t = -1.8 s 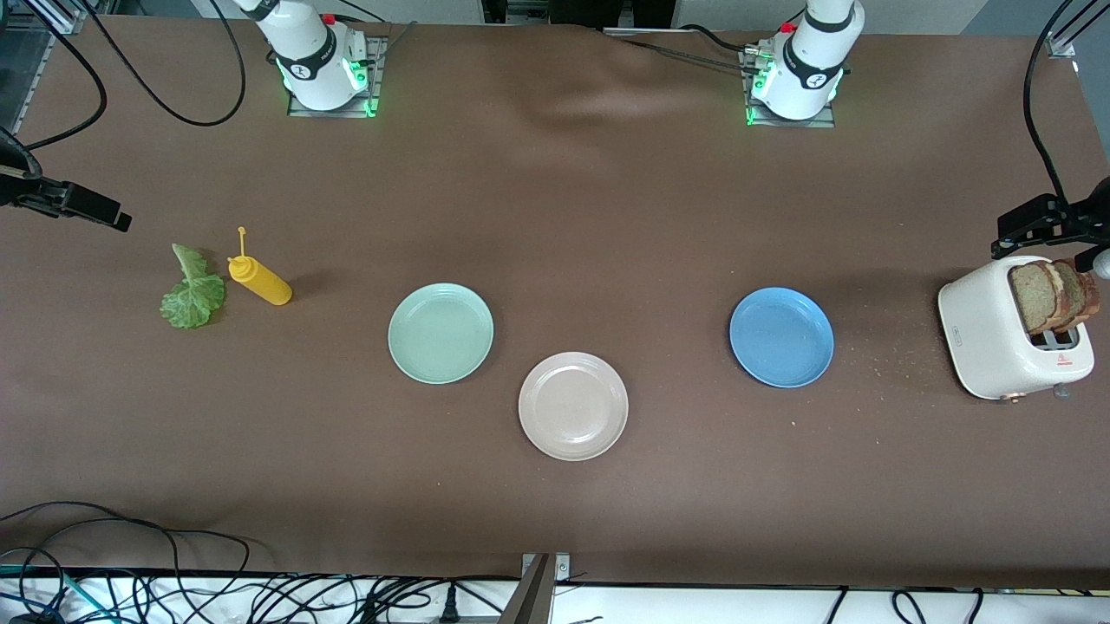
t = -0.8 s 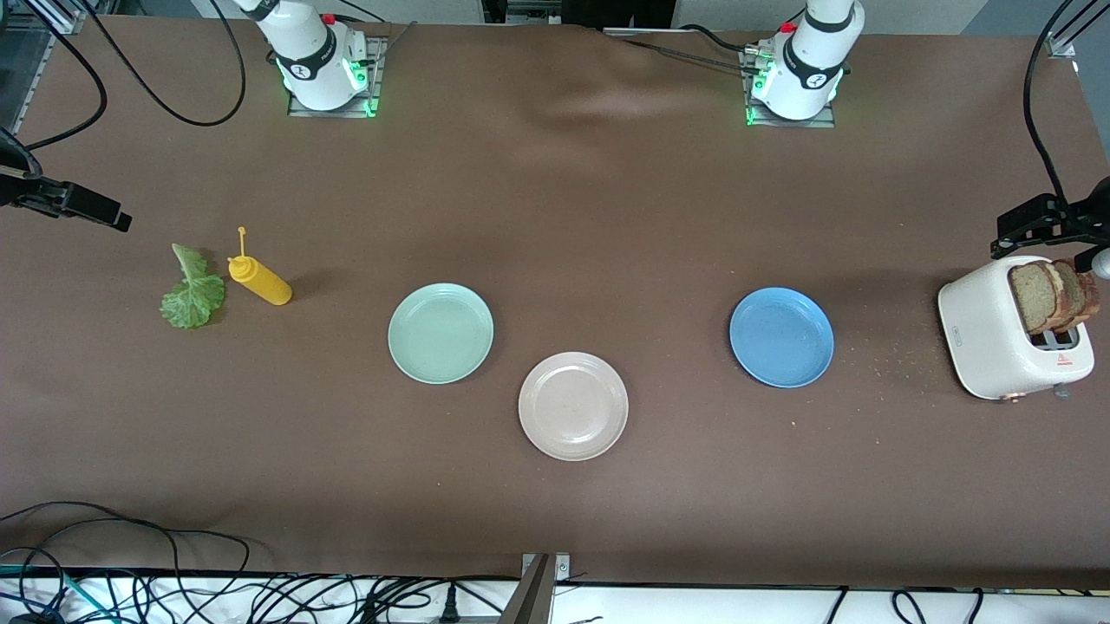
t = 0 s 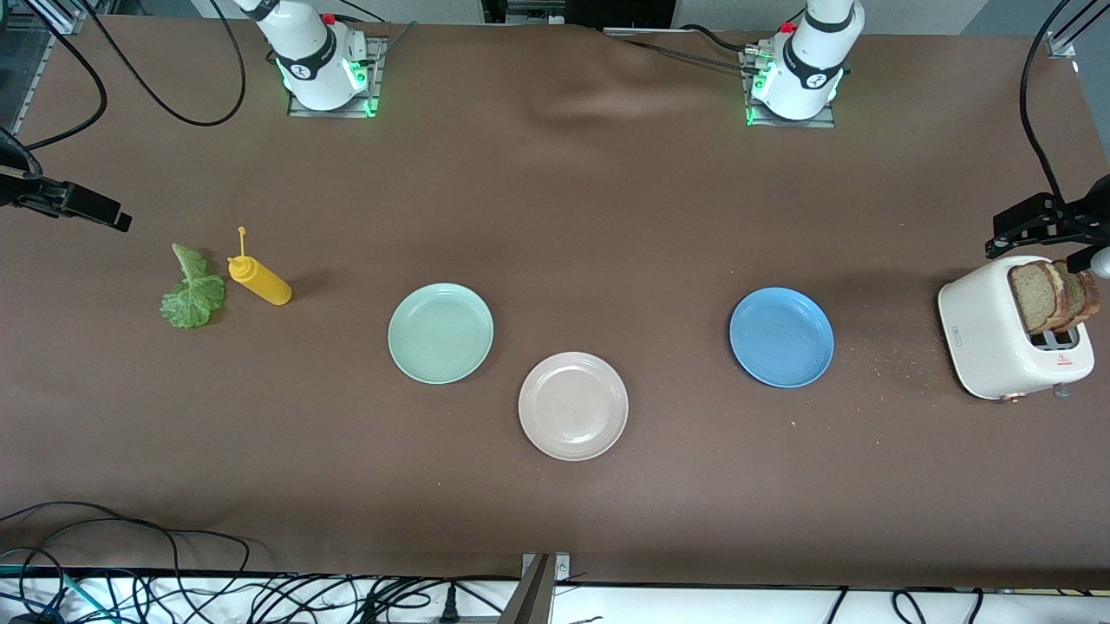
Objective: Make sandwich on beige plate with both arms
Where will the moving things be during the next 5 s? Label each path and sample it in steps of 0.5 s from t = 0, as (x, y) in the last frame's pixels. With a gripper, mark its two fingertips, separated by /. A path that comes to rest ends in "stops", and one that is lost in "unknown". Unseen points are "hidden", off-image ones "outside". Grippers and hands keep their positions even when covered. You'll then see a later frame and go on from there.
robot's left gripper: (990, 252)/(1066, 265) (990, 252)/(1066, 264) (990, 254)/(1066, 263) (990, 254)/(1066, 262) (991, 254)/(1066, 262) (992, 254)/(1067, 262) (992, 254)/(1067, 262) (992, 254)/(1067, 262) (992, 254)/(1067, 262) (991, 253)/(1064, 259) (1041, 264)/(1106, 260)
robot's right gripper: (62, 212)/(125, 224) (62, 212)/(125, 224) (61, 211)/(124, 225) (81, 224)/(141, 237) stops

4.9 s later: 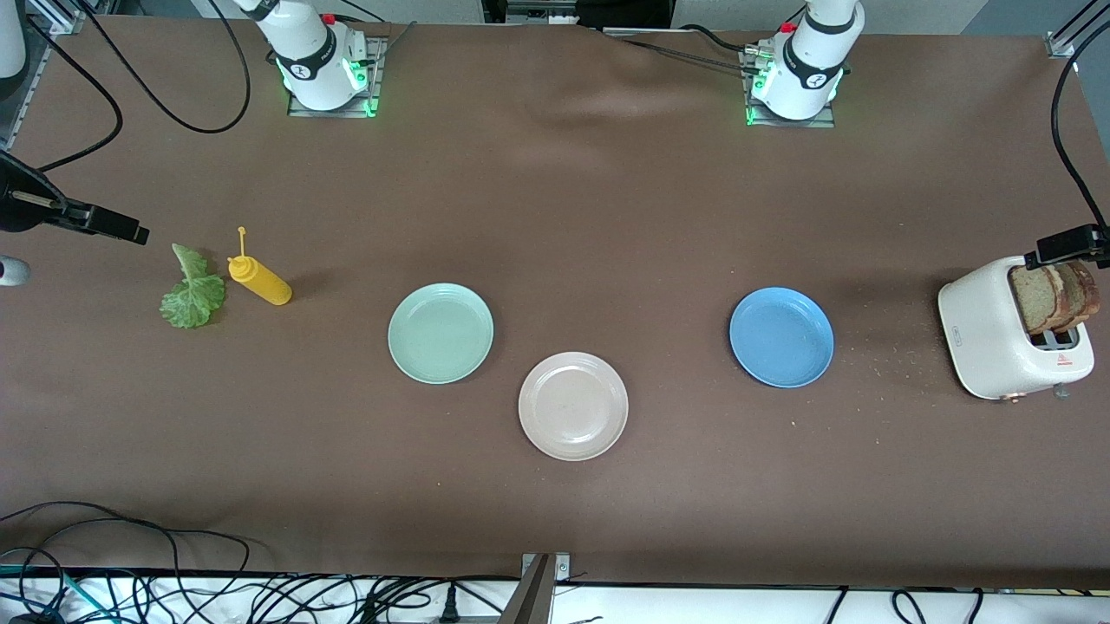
robot's left gripper: (1030, 262)/(1096, 261) (1051, 271)/outside (1052, 290)/outside (1041, 299)/(1096, 290) (1029, 306)/(1084, 297) (1025, 299)/(1081, 289) (1019, 298)/(1065, 290) (1037, 295)/(1053, 292) (1060, 292)/(1067, 291) (1084, 292)/(1089, 291) (1067, 291)/(1071, 291)

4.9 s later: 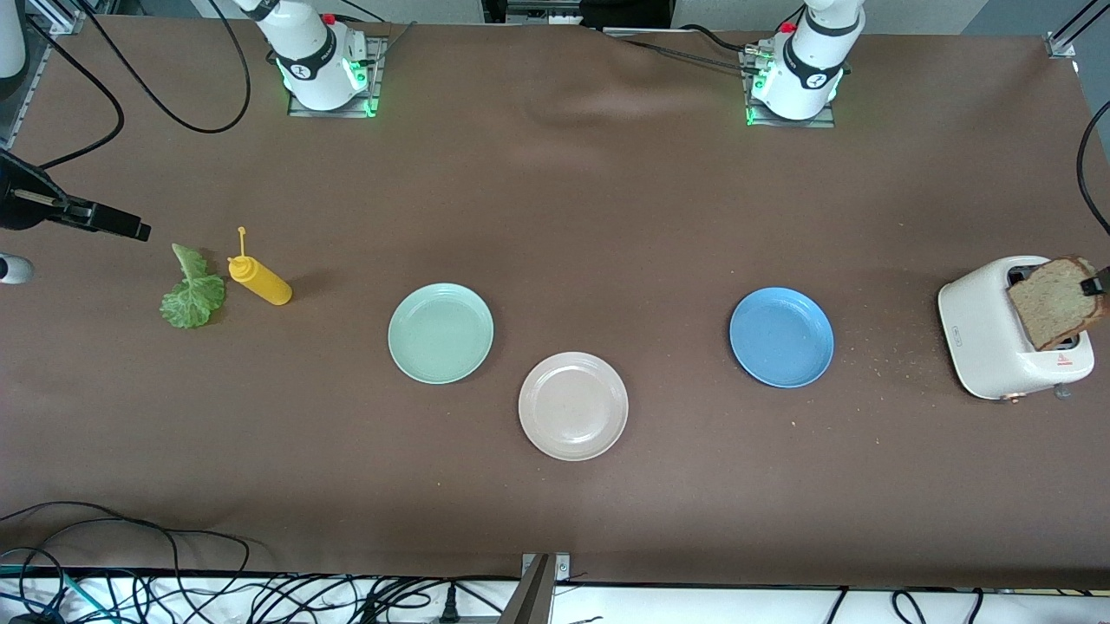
bread slice: (1054, 303) (955, 323) (796, 339) (686, 349) (617, 353) (584, 367) (568, 376) (559, 386) (557, 392) (562, 396) (568, 400)
green lettuce leaf: (192, 291) (192, 291) (192, 291) (192, 291) (192, 291) (192, 291) (192, 291) (192, 291) (192, 291) (176, 296) (155, 301)
robot's left gripper: (1086, 289)/(1091, 288) (985, 308)/(989, 309) (818, 326)/(820, 327) (714, 344)/(715, 344) (642, 350)/(644, 350) (607, 361)/(609, 361) (588, 370)/(590, 370) (579, 381)/(582, 381) (583, 386)/(585, 386) (578, 391)/(584, 391) (597, 406)/(619, 402)
robot's right gripper: (84, 220)/(144, 234) (68, 218)/(128, 232) (65, 225)/(123, 239) (73, 243)/(134, 250) (93, 264)/(149, 265) (136, 266)/(186, 257) (144, 271)/(191, 260) (154, 272)/(196, 264) (175, 267)/(197, 263) (178, 264)/(180, 264) (140, 267)/(143, 266)

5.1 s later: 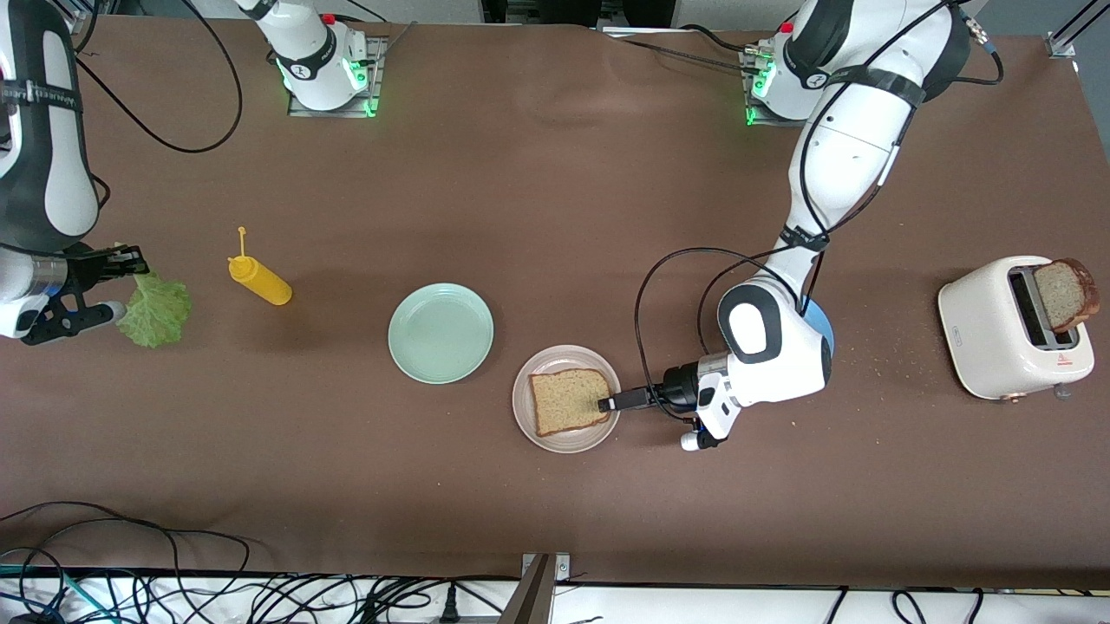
green lettuce leaf: (153, 302) (257, 313) (400, 319) (521, 333) (552, 362) (572, 389) (585, 389) (572, 404) (565, 412) stops
robot's left gripper: (599, 406)/(623, 402) (618, 410)/(648, 408) (730, 390)/(769, 383) (859, 364)/(908, 355) (917, 359)/(971, 347) (931, 361)/(986, 349) (940, 351)/(996, 339) (961, 350)/(1020, 337) (976, 346)/(1038, 333) (982, 340)/(1047, 331) (993, 332)/(1062, 328)
robot's right gripper: (141, 268)/(143, 267) (239, 273)/(241, 272) (381, 284)/(383, 282) (492, 308)/(493, 306) (514, 343)/(515, 341) (539, 378)/(540, 376) (552, 376)/(553, 374) (535, 394)/(536, 393) (530, 397)/(534, 392) (523, 406)/(542, 381) (499, 404)/(532, 367)

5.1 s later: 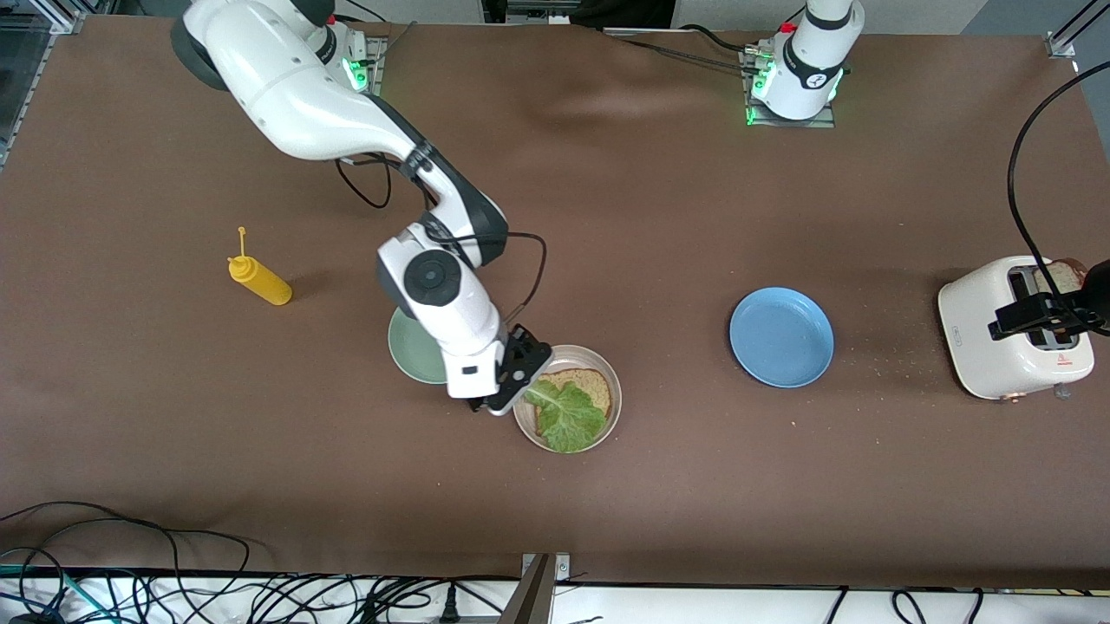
yellow mustard bottle: (260, 279) (260, 279) (260, 279) (260, 279) (260, 279) (260, 279) (260, 279) (260, 279) (260, 279) (270, 285) (306, 306)
robot's right gripper: (489, 403)/(524, 366) (363, 356)/(413, 322) (225, 287)/(289, 266) (140, 244)/(202, 227) (143, 259)/(187, 228) (182, 280)/(210, 238) (211, 291)/(231, 249) (231, 293)/(247, 250) (253, 298)/(268, 256) (277, 302)/(286, 274) (318, 322)/(321, 307)

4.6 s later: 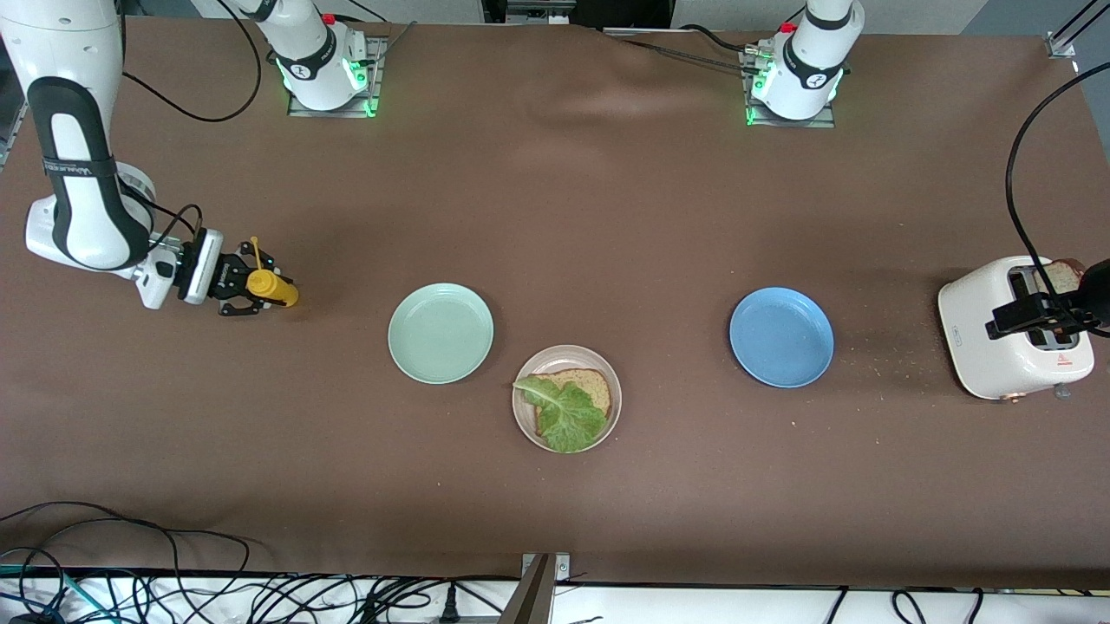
yellow mustard bottle: (272, 286) (312, 309) (377, 317) (439, 327) (464, 354) (483, 367) (460, 358) (409, 339) (353, 319) (296, 299) (244, 280)
robot's left gripper: (990, 331)/(1059, 327) (991, 331)/(1059, 327) (990, 331)/(1059, 327) (990, 331)/(1058, 327) (990, 331)/(1058, 327) (990, 331)/(1058, 327) (990, 331)/(1058, 327) (989, 331)/(1057, 327) (990, 330)/(1058, 326) (1007, 335)/(1072, 327) (1044, 338)/(1102, 324)
robot's right gripper: (283, 303)/(289, 280) (325, 325)/(328, 311) (377, 338)/(378, 334) (431, 341)/(432, 337) (459, 362)/(461, 359) (477, 378)/(478, 375) (474, 379)/(475, 376) (417, 356)/(419, 352) (277, 337)/(281, 333) (238, 304)/(240, 300) (264, 283)/(264, 279)

